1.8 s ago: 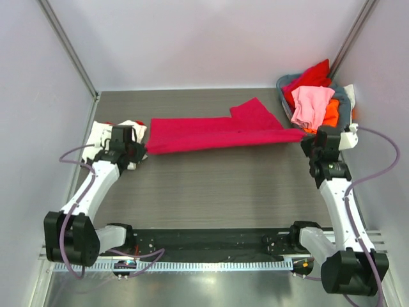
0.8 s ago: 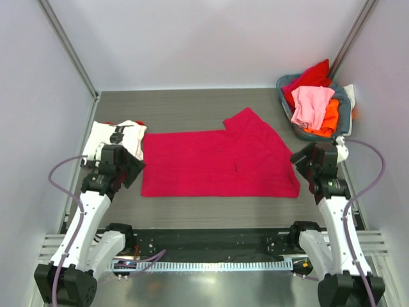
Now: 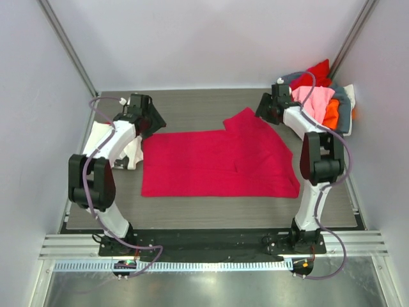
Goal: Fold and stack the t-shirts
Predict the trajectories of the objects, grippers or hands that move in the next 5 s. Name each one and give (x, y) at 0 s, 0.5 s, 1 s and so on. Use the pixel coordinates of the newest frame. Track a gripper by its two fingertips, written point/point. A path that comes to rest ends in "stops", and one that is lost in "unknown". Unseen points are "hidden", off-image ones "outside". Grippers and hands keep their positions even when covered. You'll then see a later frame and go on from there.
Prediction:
robot's left gripper: (153, 133)/(164, 125) (143, 131)/(152, 123) (138, 133)/(146, 125) (149, 123)/(158, 118) (150, 123)/(158, 119) (150, 127)/(157, 124) (153, 127)/(153, 127) (151, 131)/(151, 130) (149, 127)/(149, 127) (152, 131)/(152, 131) (151, 133)/(151, 133)
robot's right gripper: (256, 116)/(268, 120) (245, 110)/(257, 113) (251, 111)/(254, 111) (263, 111)/(263, 111) (268, 111)/(268, 111) (267, 112)/(267, 112) (265, 113)/(265, 113) (268, 105)/(268, 105) (273, 117)/(273, 117) (280, 132)/(280, 132) (289, 152)/(289, 152)

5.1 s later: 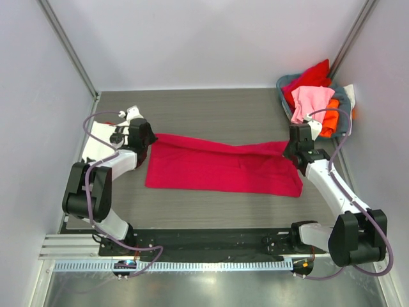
robot's left gripper: (151, 132)/(151, 132) (147, 134)/(147, 134) (144, 142)/(144, 142) (143, 151)/(145, 150) (150, 151)/(155, 148) (204, 144)/(208, 143) (224, 149)/(227, 148) (221, 156)/(224, 156) (222, 156)/(225, 156) (241, 161)/(246, 161) (244, 167)/(250, 167)
robot's right gripper: (291, 152)/(291, 152) (291, 157)/(291, 157) (288, 165)/(288, 165) (284, 170)/(293, 177) (272, 165)/(282, 171) (257, 150)/(266, 154) (251, 155)/(256, 157) (252, 164)/(253, 164) (257, 171)/(265, 174) (269, 158)/(276, 161) (264, 164)/(267, 165)

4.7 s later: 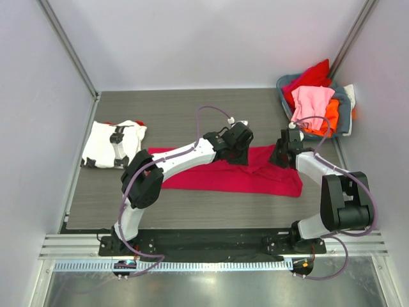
robot's left gripper: (243, 163)/(248, 164) (245, 171)/(251, 171) (246, 174)/(252, 174) (245, 178)/(250, 177) (246, 177)/(250, 176) (249, 175)/(250, 175) (250, 177)/(250, 177) (241, 172)/(241, 172) (243, 174)/(243, 174) stops
robot's right gripper: (269, 161)/(273, 162) (262, 167)/(265, 168) (262, 169)/(265, 170) (262, 169)/(265, 170) (262, 169)/(265, 170) (262, 169)/(265, 170) (265, 166)/(271, 169) (266, 161)/(273, 164) (270, 168)/(277, 172) (272, 183)/(279, 188) (271, 188)/(272, 189)

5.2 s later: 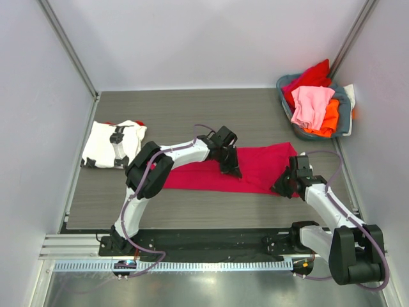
crimson t-shirt: (226, 169) (226, 169) (226, 169) (226, 169) (226, 169) (226, 169) (226, 166) (227, 160) (231, 173) (227, 173) (227, 173)
robot's left gripper: (242, 177)/(242, 177) (241, 178)/(241, 178) (242, 180)/(244, 179) (229, 169)/(235, 168) (191, 147)/(191, 147) (170, 152)/(170, 152) (169, 159)/(169, 159) (192, 181)/(193, 181) (215, 221)/(215, 221) (207, 221)/(208, 221) (200, 167)/(203, 165)
robot's right gripper: (271, 189)/(271, 189) (276, 192)/(276, 192) (278, 189)/(282, 193) (281, 176)/(288, 182) (278, 175)/(278, 175) (276, 183)/(276, 183) (276, 173)/(276, 173) (270, 145)/(270, 145) (249, 122)/(249, 122) (236, 120)/(243, 122) (244, 130)/(252, 132)

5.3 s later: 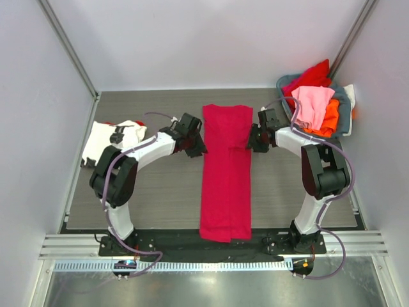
crimson t-shirt: (227, 173) (227, 173) (227, 170) (221, 154) (220, 152) (220, 152) (220, 152) (220, 152) (221, 153) (221, 152) (223, 140)
robot's left gripper: (203, 154)/(207, 152) (201, 146)/(205, 143) (208, 137)/(208, 137) (200, 117)/(202, 115) (186, 145)/(193, 141) (186, 193)/(194, 191) (190, 201)/(197, 198) (194, 205)/(200, 202) (194, 208)/(194, 208) (196, 208)/(196, 207) (202, 180)/(202, 180)
robot's right gripper: (246, 148)/(254, 150) (246, 143)/(252, 145) (247, 139)/(247, 139) (238, 119)/(245, 122) (246, 151)/(254, 154) (241, 197)/(249, 199) (239, 206)/(246, 208) (242, 208)/(242, 208) (244, 208)/(244, 208) (246, 207)/(246, 207) (251, 182)/(251, 182)

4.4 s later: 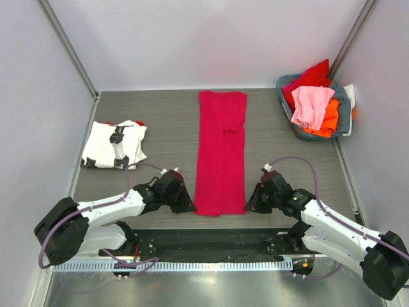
crimson t-shirt: (221, 153) (222, 142) (223, 134) (223, 131) (223, 129) (223, 129) (223, 129) (223, 129) (224, 131) (225, 136) (225, 149)
robot's left gripper: (195, 209)/(196, 208) (202, 187)/(202, 187) (201, 147)/(201, 147) (202, 134)/(202, 133) (202, 130)/(203, 129) (190, 145)/(200, 136) (195, 161)/(203, 155) (198, 164)/(203, 161) (202, 163)/(202, 163) (200, 157)/(200, 157) (202, 191)/(202, 191)
robot's right gripper: (245, 208)/(246, 208) (250, 186)/(251, 186) (253, 153)/(253, 153) (250, 137)/(250, 137) (246, 130)/(249, 131) (247, 143)/(257, 148) (244, 159)/(250, 162) (244, 162)/(245, 162) (244, 164)/(244, 164) (248, 155)/(248, 155) (256, 179)/(256, 179)

